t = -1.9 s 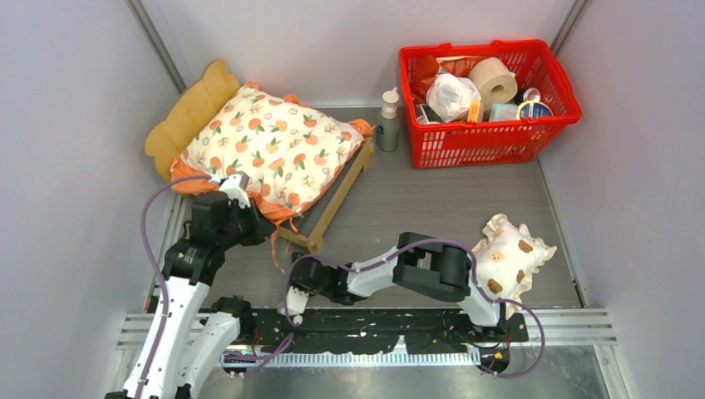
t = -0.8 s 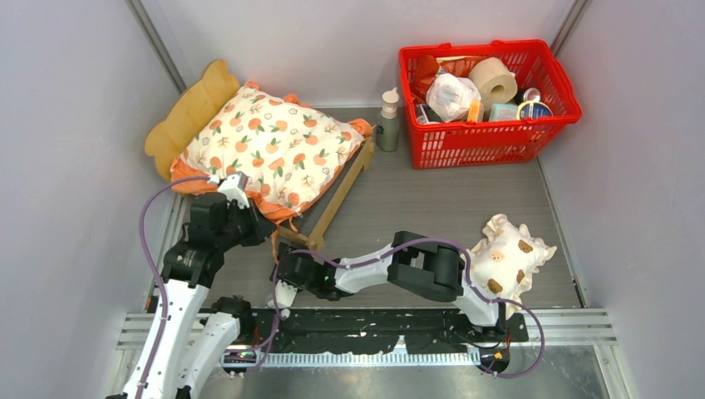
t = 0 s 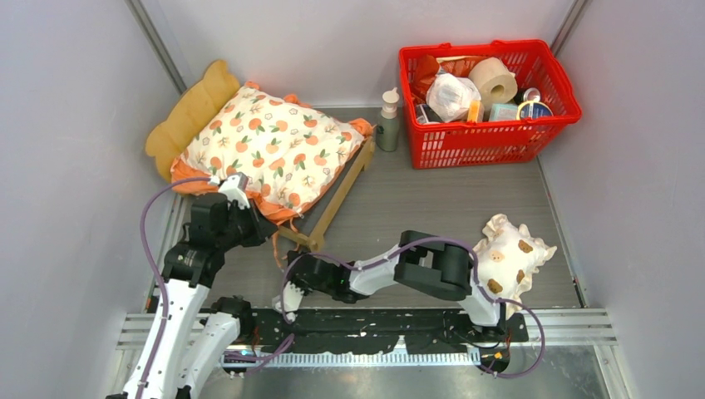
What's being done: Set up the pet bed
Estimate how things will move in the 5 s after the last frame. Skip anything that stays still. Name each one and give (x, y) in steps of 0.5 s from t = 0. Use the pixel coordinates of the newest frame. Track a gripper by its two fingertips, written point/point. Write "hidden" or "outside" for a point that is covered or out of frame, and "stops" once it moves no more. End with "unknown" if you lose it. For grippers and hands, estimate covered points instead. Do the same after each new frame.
robot's left gripper: (276, 226)/(276, 226) (275, 227)/(275, 227) (280, 236)/(280, 236) (283, 237)/(283, 237) (282, 238)/(282, 238) (279, 239)/(279, 239) (277, 236)/(277, 236) (268, 232)/(269, 232) (269, 230)/(269, 230) (277, 235)/(277, 235) (266, 249)/(275, 245)
robot's right gripper: (289, 254)/(288, 254) (279, 259)/(278, 259) (283, 254)/(283, 254) (289, 252)/(289, 251) (296, 247)/(296, 247) (296, 243)/(296, 243) (296, 238)/(296, 237) stops

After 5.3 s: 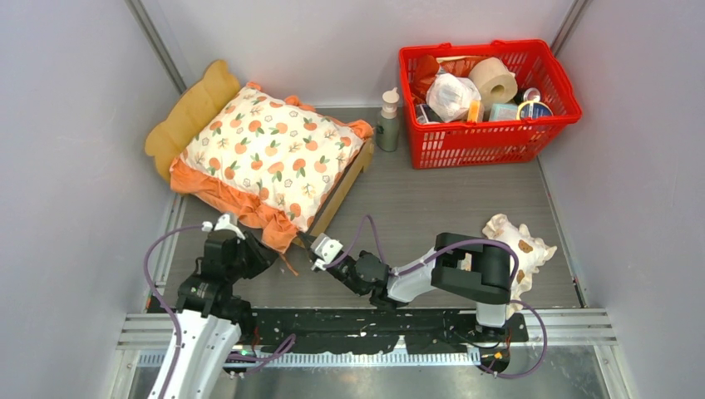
robot's left gripper: (270, 258)/(276, 254) (282, 249)/(291, 244) (281, 247)/(292, 244) (275, 241)/(289, 239) (280, 242)/(291, 241) (294, 244)/(294, 244) (292, 245)/(297, 244) (285, 231)/(293, 233) (288, 233)/(296, 234) (291, 234)/(291, 234) (283, 244)/(283, 244)
robot's right gripper: (297, 232)/(298, 232) (296, 233)/(296, 233) (294, 236)/(295, 235) (294, 237)/(295, 236) (294, 237)/(295, 237) (295, 238)/(296, 237) (298, 240)/(298, 239) (295, 240)/(295, 239) (293, 239)/(294, 239) (286, 249)/(293, 237) (288, 275)/(298, 256)

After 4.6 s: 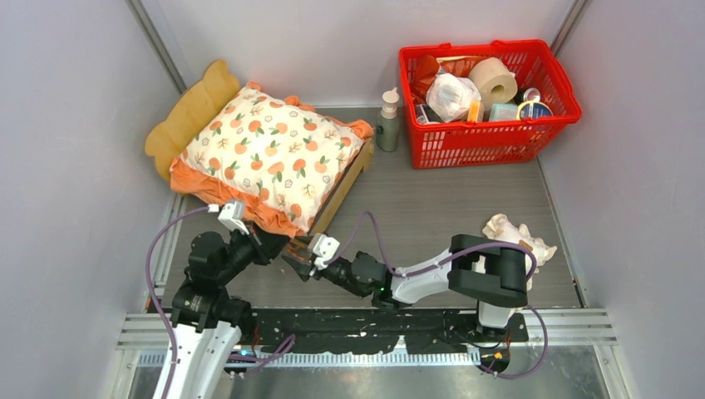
robot's left gripper: (288, 236)/(288, 236) (280, 246)/(280, 246) (276, 246)/(276, 246) (274, 249)/(274, 249) (270, 245)/(271, 245) (271, 247)/(271, 247) (272, 243)/(272, 243) (279, 233)/(279, 233) stops
robot's right gripper: (284, 255)/(295, 236) (291, 278)/(301, 259) (285, 270)/(296, 252) (289, 267)/(298, 253) (303, 266)/(303, 266) (300, 259)/(301, 258) (294, 244)/(295, 244) (294, 215)/(294, 214) (308, 264)/(310, 248) (301, 269)/(292, 263) (310, 271)/(299, 271)

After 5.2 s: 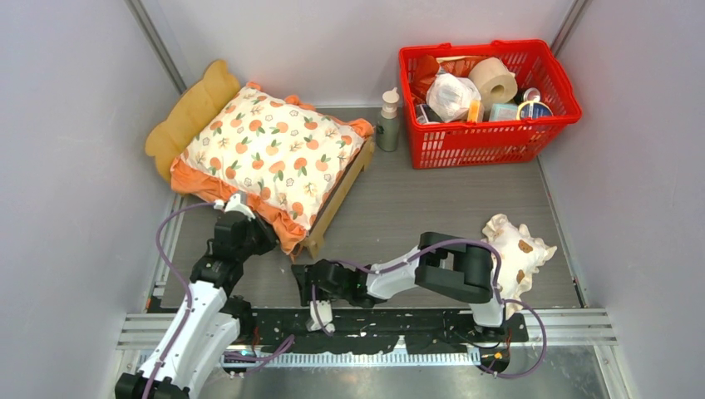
robot's left gripper: (283, 231)/(283, 231) (283, 226)/(283, 226) (281, 227)/(281, 227) (279, 233)/(279, 233) (278, 236)/(278, 236) (268, 246)/(270, 245) (249, 238)/(255, 235) (252, 252)/(265, 242) (268, 263)/(276, 254) (277, 259)/(280, 254) (279, 262)/(283, 255)
robot's right gripper: (304, 267)/(293, 268) (298, 261)/(289, 262) (291, 270)/(290, 270) (281, 272)/(281, 271) (283, 259)/(284, 258) stops

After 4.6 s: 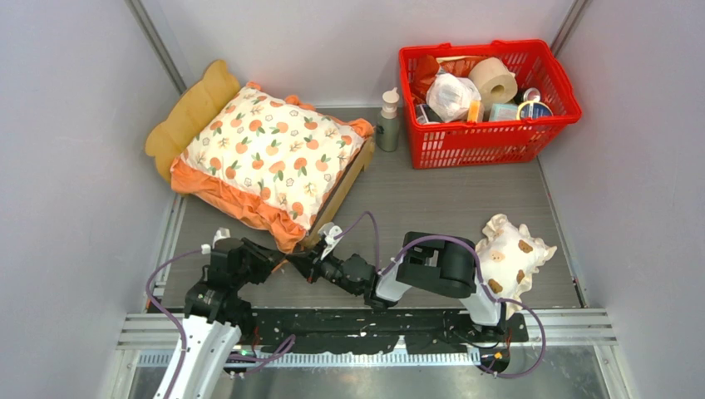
robot's left gripper: (278, 261)/(282, 253) (280, 261)/(283, 255) (283, 256)/(283, 256) (260, 252)/(268, 243) (275, 270)/(284, 263) (284, 264)/(290, 258) (270, 255)/(270, 255) (258, 252)/(264, 247) (271, 241)/(275, 240) (286, 249)/(290, 248) (285, 253)/(291, 251)

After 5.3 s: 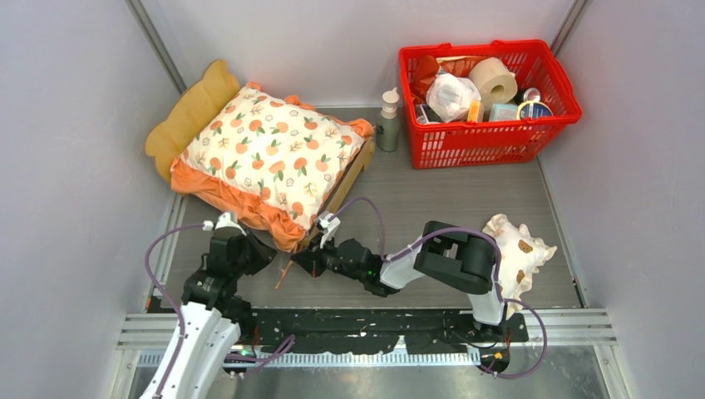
robot's left gripper: (271, 253)/(274, 251) (283, 222)/(286, 219) (296, 229)/(300, 227) (291, 243)/(298, 241) (293, 244)/(299, 242) (297, 245)/(297, 245) (295, 244)/(295, 244) (294, 244)/(294, 244) (293, 242)/(293, 242) (286, 246)/(294, 240) (270, 239)/(279, 233)

